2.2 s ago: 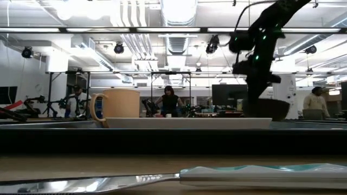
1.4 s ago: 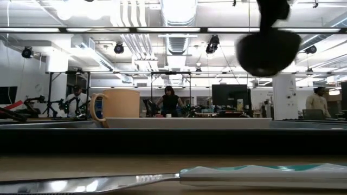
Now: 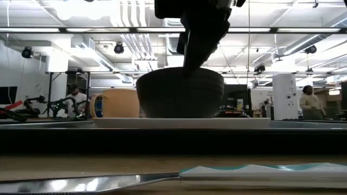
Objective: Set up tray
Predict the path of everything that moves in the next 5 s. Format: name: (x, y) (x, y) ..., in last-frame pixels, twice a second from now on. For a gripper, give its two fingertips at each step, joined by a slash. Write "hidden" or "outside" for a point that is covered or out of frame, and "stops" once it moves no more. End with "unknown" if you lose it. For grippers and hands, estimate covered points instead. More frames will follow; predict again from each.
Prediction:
dark bowl: (180, 94) (181, 96) (181, 98) (181, 99) (180, 99) (174, 99) stops
white rectangular plate: (182, 124) (182, 124) (182, 124) (180, 124) (179, 124) (172, 124) stops
robot's left gripper: outside outside outside outside outside outside outside outside outside outside (99, 4)/(99, 7)
robot's right gripper: (188, 74)/(187, 76) (185, 55)/(183, 63) (248, 57)/(245, 60) (277, 108)/(274, 108) (268, 131)/(266, 130) (257, 128)/(255, 127) (228, 83)/(229, 83) (194, 69)/(198, 72) (162, 94)/(166, 96) (159, 113)/(164, 112) (173, 99)/(177, 98)

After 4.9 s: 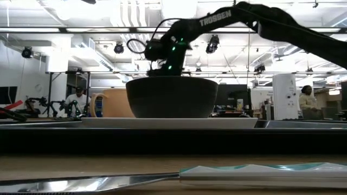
robot's left gripper: outside (119, 39)/(118, 42) (139, 70)/(137, 75) (145, 94)/(141, 99) (150, 107)/(143, 112) (155, 104)/(149, 109) (153, 113)/(146, 117) (154, 116)/(147, 119) (156, 119)/(149, 122) (154, 127)/(153, 128) (155, 112)/(155, 112)
robot's right gripper: (165, 107)/(170, 106) (202, 55)/(205, 56) (237, 19)/(239, 23) (259, 34)/(260, 38) (258, 33)/(259, 38) (256, 33)/(257, 37) (256, 33)/(257, 37) (258, 31)/(258, 36) (259, 30)/(258, 35) (259, 29)/(258, 34) (256, 28)/(256, 33)

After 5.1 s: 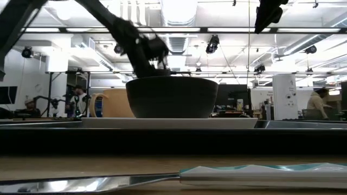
gray cloth napkin: hidden hidden (178, 85) (186, 66) (182, 46) (178, 26) (178, 27) (181, 26) (187, 26) stops
robot's left gripper: (158, 101)/(158, 101) (163, 67)/(163, 67) (173, 46)/(173, 46) (178, 23)/(178, 23) outside outside outside outside outside outside outside
robot's right gripper: (256, 28)/(256, 33) (254, 30)/(254, 34) (247, 32)/(246, 36) (239, 10)/(232, 20) outside outside outside outside outside outside outside

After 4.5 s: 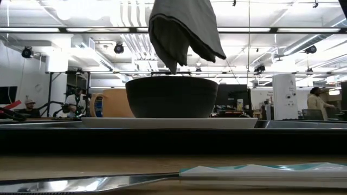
gray cloth napkin: (185, 26) (186, 28) (188, 29) (193, 27) (194, 26) (210, 27) (226, 29) (242, 30) (263, 44) (285, 59) (306, 73)
robot's right gripper: outside outside outside outside outside outside outside outside outside outside (304, 30)/(304, 30)

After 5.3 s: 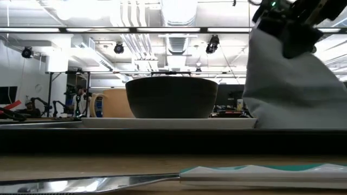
gray cloth napkin: (298, 88) (283, 105) (281, 108) (287, 119) (287, 119) (287, 119) (294, 120) (300, 121) (301, 122) stops
robot's right gripper: (285, 58)/(285, 59) (257, 87)/(257, 87) (254, 82)/(248, 91) (242, 64)/(237, 74) (248, 76)/(242, 88) (245, 89)/(245, 90) (245, 115)/(245, 115) (255, 130)/(254, 130) (263, 108)/(263, 108) (310, 124)/(310, 124) (324, 141)/(324, 141)

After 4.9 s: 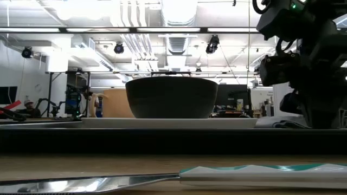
robot's left gripper: outside outside outside (94, 13)/(97, 12) (66, 30)/(66, 30) outside outside outside outside outside outside
robot's right gripper: (321, 138)/(321, 138) (320, 133)/(320, 133) (241, 49)/(241, 49) (231, 30)/(231, 30) (231, 30)/(231, 30) (233, 34)/(233, 34) stops

